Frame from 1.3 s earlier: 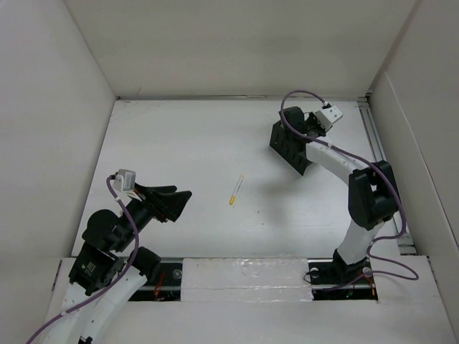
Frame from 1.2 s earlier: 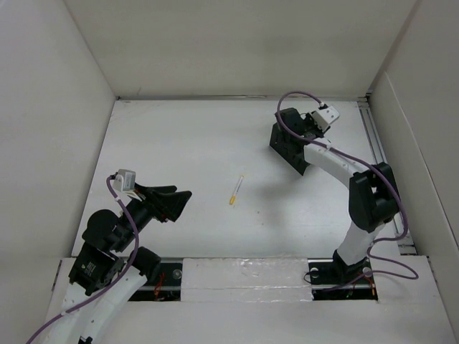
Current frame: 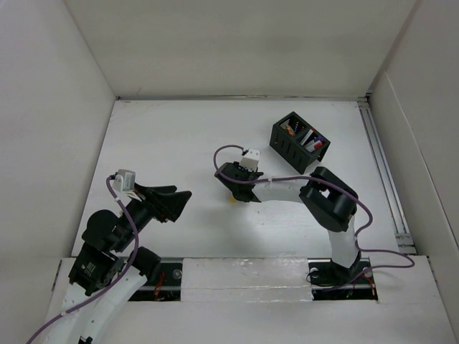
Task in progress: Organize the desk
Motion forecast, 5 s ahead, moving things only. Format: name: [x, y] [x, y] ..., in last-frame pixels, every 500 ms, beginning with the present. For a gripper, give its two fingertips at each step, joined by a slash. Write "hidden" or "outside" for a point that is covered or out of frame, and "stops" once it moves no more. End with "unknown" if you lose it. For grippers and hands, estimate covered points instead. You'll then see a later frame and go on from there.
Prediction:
white pen with yellow cap: [236, 190] [236, 190] [238, 190] [246, 193] [270, 166] hidden hidden hidden hidden hidden [311, 141]
right gripper: [231, 188]/[241, 192] [234, 188]/[239, 190] [236, 189]/[240, 190] [244, 193]/[247, 193] [269, 165]/[272, 167] [311, 140]/[314, 143] [311, 136]/[314, 138] [300, 135]/[303, 138] [294, 135]/[299, 139] [299, 143]/[305, 148] [265, 161]/[271, 163]

